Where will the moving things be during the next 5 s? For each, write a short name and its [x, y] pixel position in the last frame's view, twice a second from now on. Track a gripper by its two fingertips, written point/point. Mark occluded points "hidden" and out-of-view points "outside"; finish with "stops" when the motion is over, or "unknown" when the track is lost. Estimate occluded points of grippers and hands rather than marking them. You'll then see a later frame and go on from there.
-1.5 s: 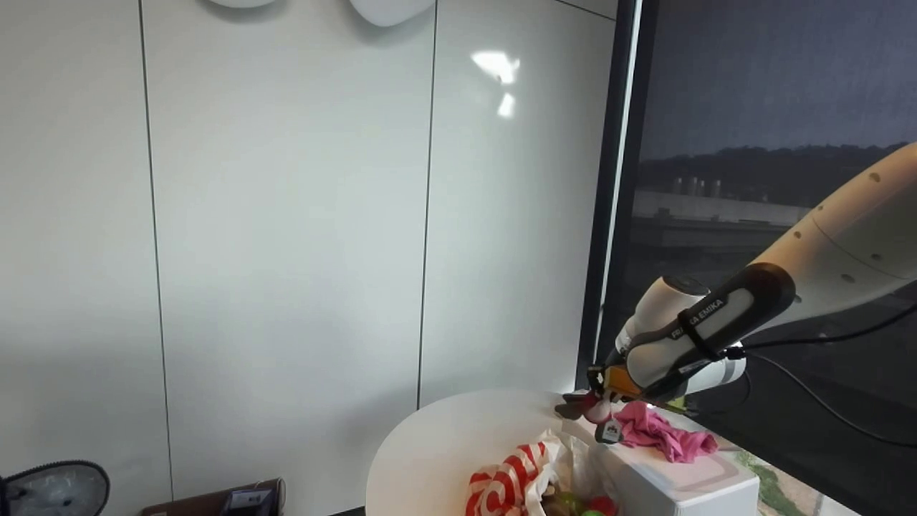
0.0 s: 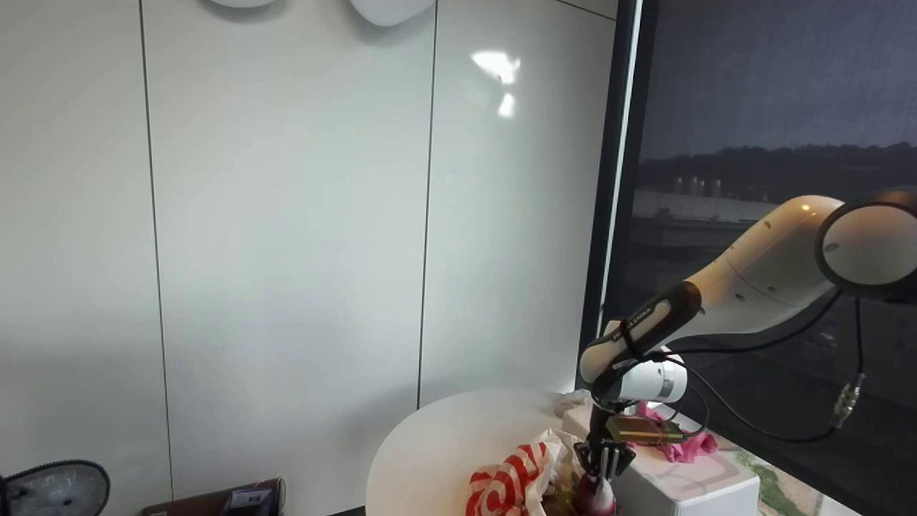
red and white plush radish: [596, 497] [584, 500] [572, 502] hidden hidden hidden hidden hidden hidden hidden hidden
pink cloth: [663, 434] [663, 434] [663, 434] [663, 434] [663, 434] [663, 434] [663, 434] [663, 434] [661, 434] [660, 434] [639, 427]
gripper: [600, 492]/[596, 492] [583, 504]/[578, 505] [579, 513]/[567, 513] [578, 463]/[549, 456] [598, 416]/[568, 407] [641, 402]/[607, 392] [662, 419]/[626, 409] [660, 426]/[627, 418] [654, 426]/[641, 423] [648, 425]/[643, 424] [621, 399]/[617, 398]

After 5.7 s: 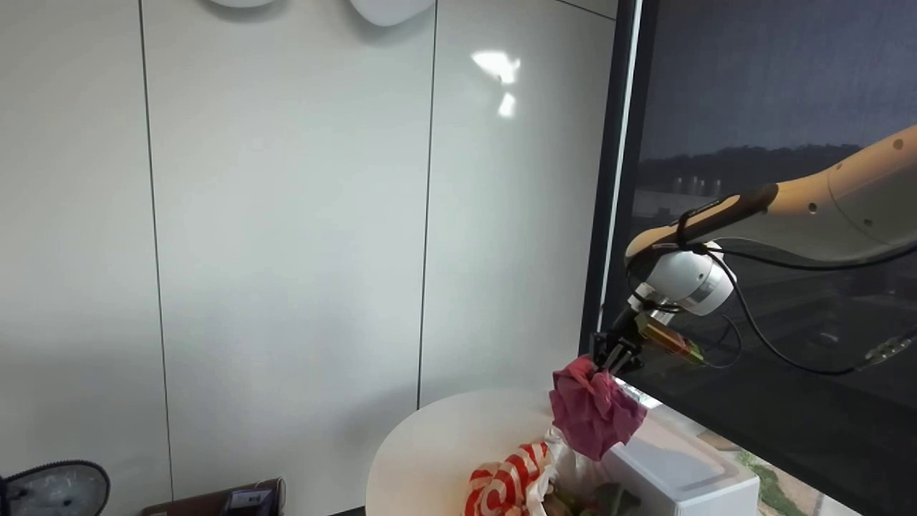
pink cloth: [595, 410] [615, 468] [612, 497] [595, 506] [587, 510] [584, 510] [582, 502] stops
gripper: [595, 383]/[591, 381] [610, 439]/[606, 436] [609, 496]/[605, 495] [589, 495]/[585, 494] [584, 513]/[580, 513] [580, 507]/[571, 507] [581, 454]/[555, 447] [619, 441]/[584, 428] [630, 454]/[594, 440] [624, 477]/[588, 468] [614, 476]/[579, 470]

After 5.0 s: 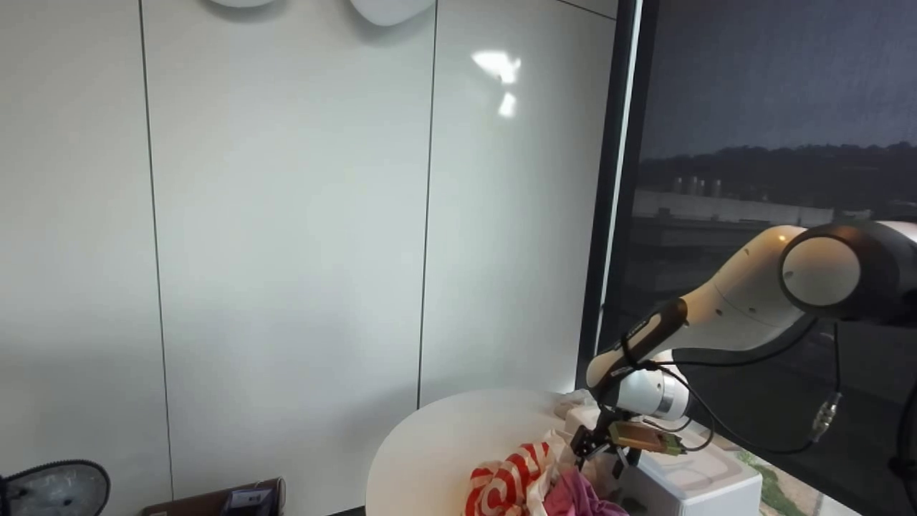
gripper: [614, 476]/[579, 470] [622, 470]/[588, 469] [621, 482]/[587, 481] [618, 492]/[589, 491] [608, 487]/[600, 487] [617, 493]/[612, 492] [640, 488]/[637, 488] [648, 490]/[628, 491] [635, 486]/[599, 486] [625, 494]/[604, 494] [619, 492]/[618, 492]

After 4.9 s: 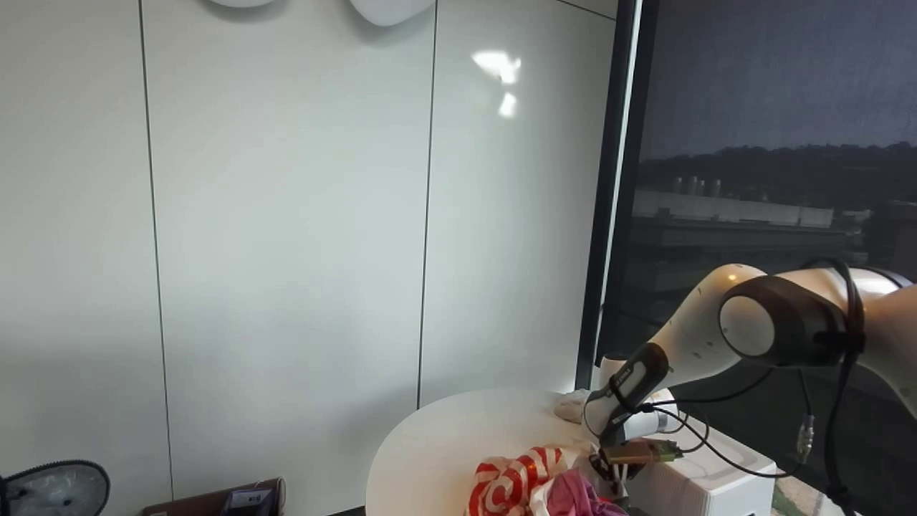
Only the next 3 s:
red and white plastic bag: [543, 490] [552, 492] [560, 493] [563, 486] [566, 491] stops
gripper: [618, 491]/[615, 491] [639, 504]/[639, 504] [660, 511]/[660, 511] [649, 476]/[649, 476] [660, 508]/[659, 508] [656, 498]/[654, 498] [670, 473]/[644, 478]

